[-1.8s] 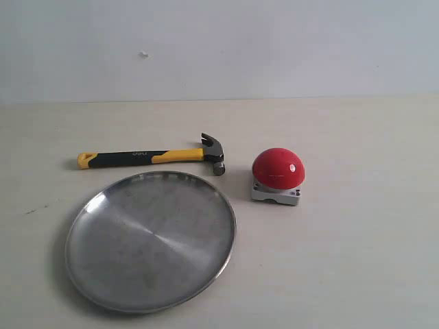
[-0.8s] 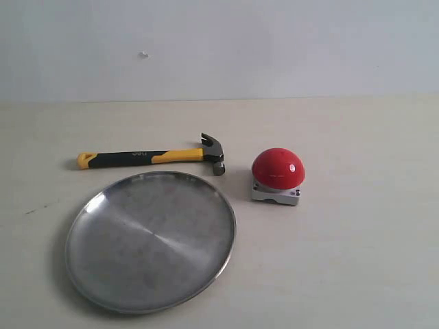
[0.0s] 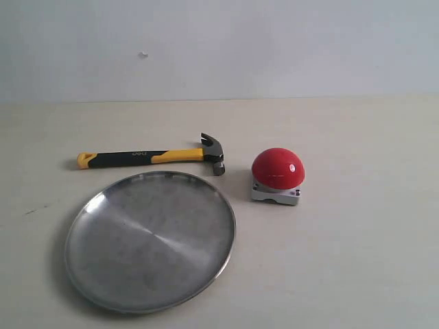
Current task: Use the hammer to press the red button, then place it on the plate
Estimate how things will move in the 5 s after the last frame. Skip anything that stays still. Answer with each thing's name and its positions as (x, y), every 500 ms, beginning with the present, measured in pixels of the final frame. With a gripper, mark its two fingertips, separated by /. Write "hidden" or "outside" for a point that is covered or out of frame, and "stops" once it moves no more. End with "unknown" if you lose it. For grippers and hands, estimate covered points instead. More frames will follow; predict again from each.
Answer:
black and yellow hammer: (155, 157) (155, 157) (155, 157) (155, 157) (155, 157) (155, 157) (155, 157) (155, 156) (152, 153) (147, 135) (139, 117)
robot's left gripper: outside (50, 138)/(51, 138) (144, 115)/(144, 115) (180, 126)/(180, 126) (184, 145)/(184, 145) (183, 146)/(184, 160) (184, 144)/(185, 164) (186, 146)/(186, 167) (183, 146)/(184, 159) (177, 124)/(181, 137) (169, 95)/(176, 108)

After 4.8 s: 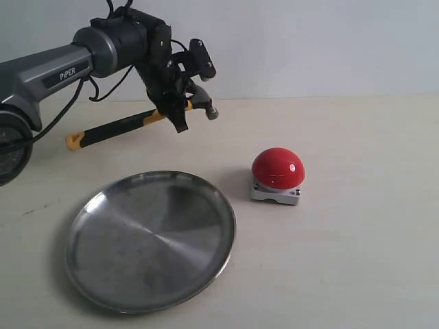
black and yellow hammer: (145, 119) (131, 114) (119, 111) (115, 118) (94, 101) (87, 72) (83, 64) (96, 60) (111, 51) (118, 54) (120, 53)
robot's left gripper: (173, 103)/(178, 116) (152, 86)/(162, 98) (149, 88)/(161, 101) (130, 83)/(147, 95) (83, 60)/(108, 62) (66, 9)/(95, 8) (63, 6)/(93, 8) (75, 6)/(104, 6) outside outside outside
robot's right gripper: outside outside outside outside outside outside outside outside (297, 146)/(298, 145) (194, 163)/(213, 131) (119, 143)/(151, 108)

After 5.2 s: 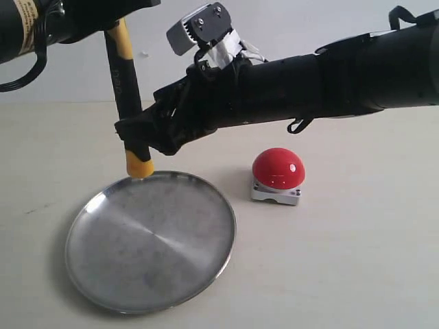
black and yellow hammer: (120, 52) (120, 50) (123, 49) (126, 47) (128, 46) (133, 67) (157, 50) (187, 22) (193, 13) (183, 13) (178, 12)
robot's left gripper: outside outside outside outside outside outside outside (27, 36)/(84, 26) (106, 41)/(127, 37) (101, 39)/(104, 35) (91, 22)/(91, 22)
robot's right gripper: (118, 131)/(152, 102) (110, 125)/(144, 103) (105, 115)/(138, 95) (118, 111)/(132, 104) (117, 114)/(132, 107) (133, 112)/(146, 109) (150, 98)/(163, 96) (177, 40)/(191, 39) (180, 60)/(195, 58) (164, 54)/(178, 51) (162, 49)/(177, 47)

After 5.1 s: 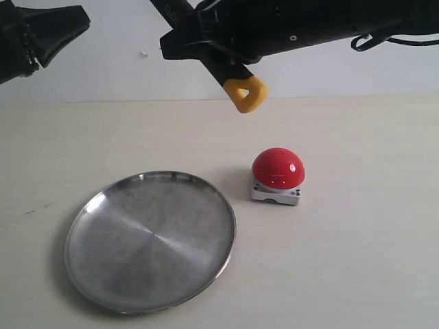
black and yellow hammer: (177, 12) (172, 4) (167, 0) (161, 0) (156, 0) (156, 0) (147, 3) (166, 39) (185, 75) (194, 111) (200, 145)
robot's left gripper: (88, 15)/(89, 11) (90, 16)/outside outside outside outside outside outside outside (187, 81)/(197, 83) (208, 102)/(220, 107) (218, 131)/(230, 139)
robot's right gripper: (160, 48)/(174, 47) (155, 22)/(170, 26) (144, 31)/(159, 38) (130, 23)/(144, 30) (128, 32)/(141, 39) (125, 32)/(138, 39) (116, 40)/(149, 51) (158, 92)/(197, 85) outside (435, 10)/(435, 9) outside

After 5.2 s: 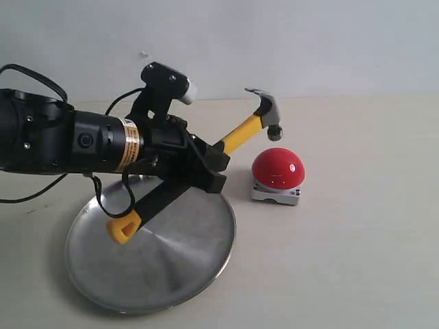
black and yellow hammer: (204, 159) (204, 169) (209, 156) (178, 5) (200, 114) (204, 173) (180, 158) (154, 155) (138, 186) (132, 206) (138, 214)
red button on grey base: (278, 176) (278, 176) (278, 176) (278, 176) (281, 175) (292, 175) (317, 175) (337, 175) stops
robot's left gripper: (218, 154)/(230, 162) (219, 166)/(230, 175) (224, 154)/(235, 161) outside outside (223, 185)/(234, 192) (223, 85)/(236, 93) (185, 140)/(198, 146) (145, 150)/(157, 150) (139, 179)/(151, 175) (145, 193)/(156, 190)

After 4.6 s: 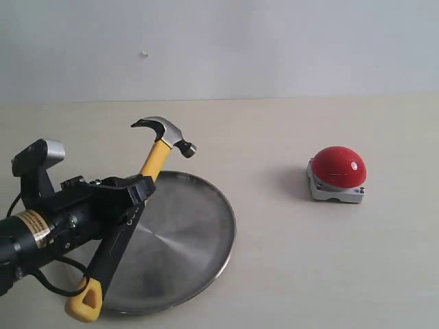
black and yellow hammer: (132, 210) (139, 214) (143, 219) (144, 223) (160, 221) (158, 223) (152, 226) (159, 243) (163, 252) stops
robot's left gripper: (141, 185)/(152, 181) (145, 196)/(156, 192) (151, 200)/(161, 196) (150, 203)/(161, 198) (168, 202)/(179, 199) (167, 204)/(176, 200) (163, 208)/(172, 204) (164, 211)/(176, 206) (179, 166)/(186, 164) (123, 155)/(124, 155) (32, 119)/(33, 120)

